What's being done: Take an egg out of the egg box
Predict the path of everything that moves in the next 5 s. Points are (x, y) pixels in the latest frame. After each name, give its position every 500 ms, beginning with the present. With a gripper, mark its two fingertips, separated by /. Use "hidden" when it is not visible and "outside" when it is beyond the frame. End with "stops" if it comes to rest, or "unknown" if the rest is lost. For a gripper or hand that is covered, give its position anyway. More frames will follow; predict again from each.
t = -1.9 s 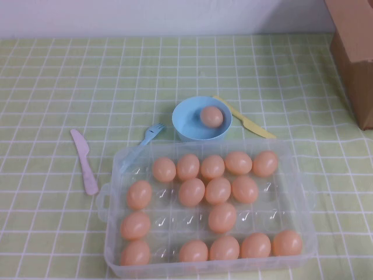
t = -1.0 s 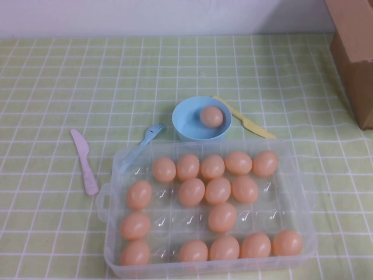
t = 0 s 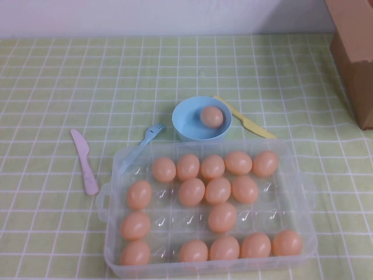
robot's right gripper: outside outside (332, 193)/(332, 193) (260, 204)/(263, 199) (257, 230)/(261, 207) (264, 243)/(263, 219) (261, 245)/(259, 220) (259, 254)/(256, 230) (259, 256)/(256, 233) (255, 244)/(254, 228) (257, 216)/(257, 207)

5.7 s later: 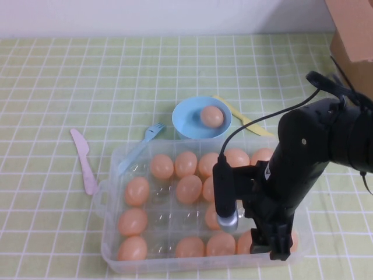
brown egg: (252, 244) (253, 244) (254, 244) hidden hidden hidden (202, 130) (204, 132) stops
robot's right gripper: (256, 248)/(252, 218) (251, 256)/(248, 230) (253, 234)/(250, 211) (232, 130)/(237, 109) (191, 121)/(198, 104) (190, 122)/(199, 103) (211, 91)/(211, 91) (260, 93)/(260, 93) (334, 144)/(334, 143) outside outside

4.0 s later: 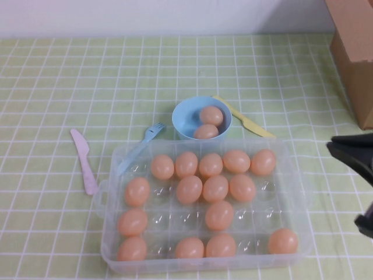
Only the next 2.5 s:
robot's right gripper: (334, 144)/(334, 143) outside outside outside outside outside

